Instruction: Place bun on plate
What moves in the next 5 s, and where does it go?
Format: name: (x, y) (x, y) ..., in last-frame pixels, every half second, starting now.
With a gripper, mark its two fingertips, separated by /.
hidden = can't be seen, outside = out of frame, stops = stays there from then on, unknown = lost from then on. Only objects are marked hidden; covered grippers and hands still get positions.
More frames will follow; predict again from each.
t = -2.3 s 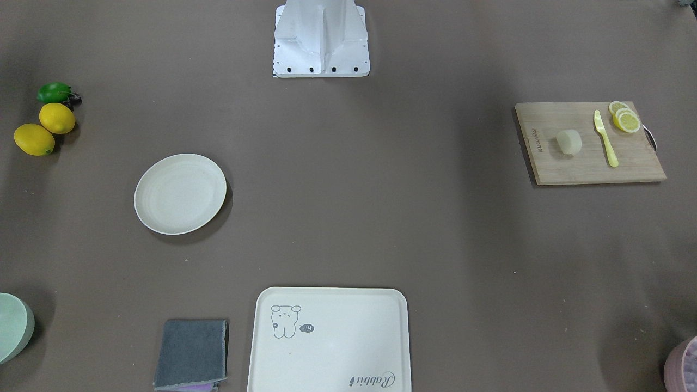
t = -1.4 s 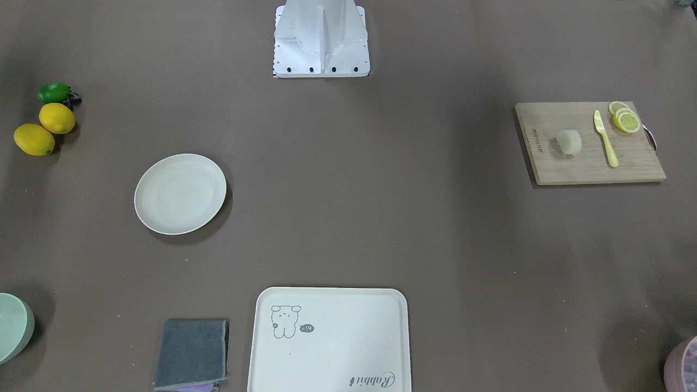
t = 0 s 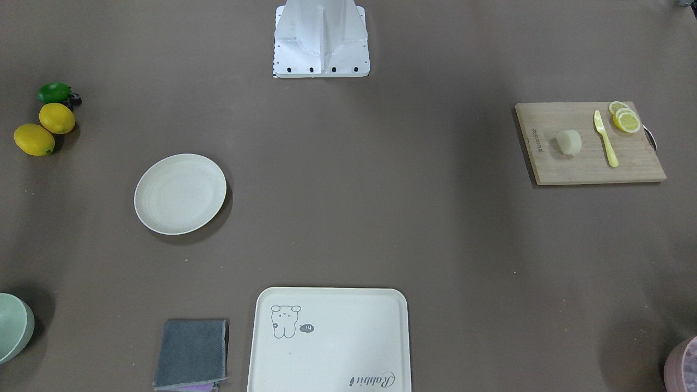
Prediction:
round white plate: (181, 194) (181, 194) (181, 193) (183, 191) (184, 189) (217, 187) (255, 185) (289, 178) (322, 171) (340, 168) (340, 169)
robot's left gripper: outside outside/(692, 151) outside/(689, 150) outside/(689, 150) outside/(688, 149) outside/(688, 149) outside/(688, 149) outside/(687, 150) outside/(687, 150) outside/(676, 152) (655, 170)/(615, 162)
robot's right gripper: outside (55, 164)/(11, 171) (147, 190)/(110, 197) (148, 191)/(120, 197) (151, 190)/(143, 192) (162, 186)/(160, 186) (217, 184)/(216, 185) (286, 171)/(285, 171) (305, 162)/(300, 162) (305, 166)/(273, 166) (255, 168)/(214, 166)

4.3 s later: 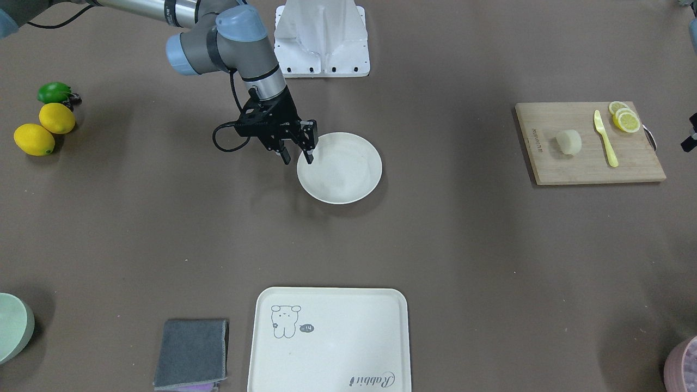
pale steamed bun: (568, 142) (568, 142) (568, 142) (568, 142) (568, 142) (554, 150) (536, 159) (510, 166) (423, 163) (350, 163) (337, 174)
robot's left gripper: outside/(687, 150) (686, 169)/(645, 159) (629, 167)/(592, 161) (603, 147)/(569, 142) (585, 143)/(554, 141) (572, 146)/(557, 144) (552, 150)/(544, 148) (511, 172)/(502, 170) (406, 176)/(397, 175) (350, 165)/(330, 163) (356, 164)/(320, 162)
robot's right gripper: (310, 163)/(290, 164) (286, 166)/(249, 165) (207, 169)/(162, 168) (111, 162)/(61, 166) (76, 160)/(25, 164) (66, 160)/(15, 163) (30, 157)/outside outside outside stops

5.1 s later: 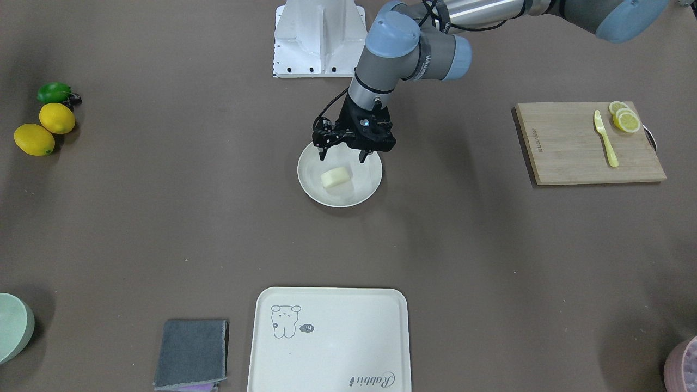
robot's left gripper: (360, 163)/(323, 161) (445, 162)/(405, 161) (607, 165)/(556, 160) outside outside outside stops

